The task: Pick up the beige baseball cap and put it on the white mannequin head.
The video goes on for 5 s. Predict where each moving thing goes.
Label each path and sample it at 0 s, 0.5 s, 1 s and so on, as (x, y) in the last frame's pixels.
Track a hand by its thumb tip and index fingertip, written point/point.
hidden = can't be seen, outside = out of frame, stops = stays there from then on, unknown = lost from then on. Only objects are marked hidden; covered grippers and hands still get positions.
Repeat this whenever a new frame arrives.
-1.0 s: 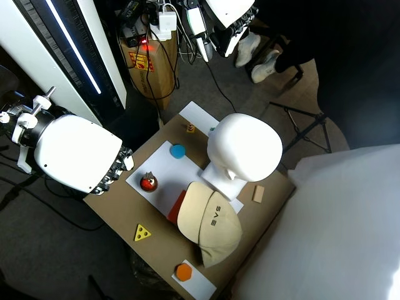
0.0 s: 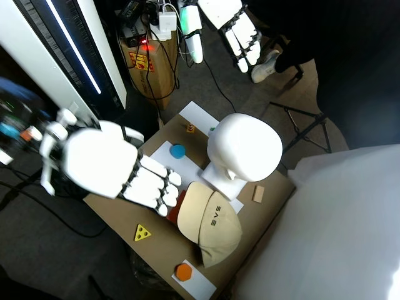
beige baseball cap: (211, 223) (211, 223) (211, 223) (211, 223) (211, 223) (211, 223) (211, 223) (204, 223) (202, 232) (252, 234) (290, 196)
left robot hand: (143, 139)/(179, 182) (157, 159)/(193, 188) (172, 180)/(207, 195) (185, 201)/(216, 208) (190, 209)/(216, 215) (192, 211)/(216, 216) (196, 212)/(217, 214) (198, 211)/(207, 211) (218, 221)/(231, 220) (270, 201)/(289, 194) (308, 153)/(328, 144)
right robot hand: (198, 62)/(244, 71) (201, 66)/(246, 74) (203, 70)/(248, 77) (196, 71)/(238, 80) (194, 72)/(236, 82) (194, 70)/(237, 81) (194, 70)/(236, 81) (192, 69)/(235, 80) (192, 69)/(234, 79) (200, 74)/(241, 83) (214, 79)/(252, 88)

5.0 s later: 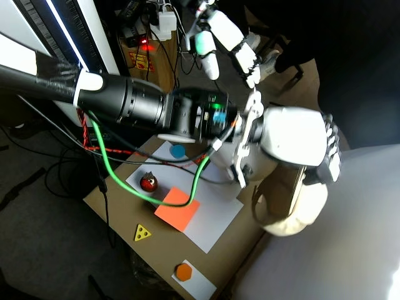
beige baseball cap: (290, 196) (286, 158) (261, 145) (250, 142) (241, 137) (246, 140) (245, 142) (242, 143) stops
left robot hand: (308, 153)/(328, 144) (269, 115)/(289, 106) (227, 111)/(242, 105) (214, 114)/(227, 109) (203, 111)/(216, 106) (208, 116)/(220, 110) (206, 122)/(220, 118) (204, 126)/(218, 121) (188, 129)/(208, 128) (168, 132)/(195, 146) (149, 136)/(184, 174)
right robot hand: (214, 79)/(252, 88) (219, 73)/(254, 78) (223, 73)/(256, 81) (223, 72)/(257, 80) (213, 74)/(250, 85) (206, 74)/(245, 87) (203, 73)/(243, 88) (198, 71)/(240, 85) (201, 68)/(247, 79) (199, 66)/(247, 76) (188, 66)/(237, 78)

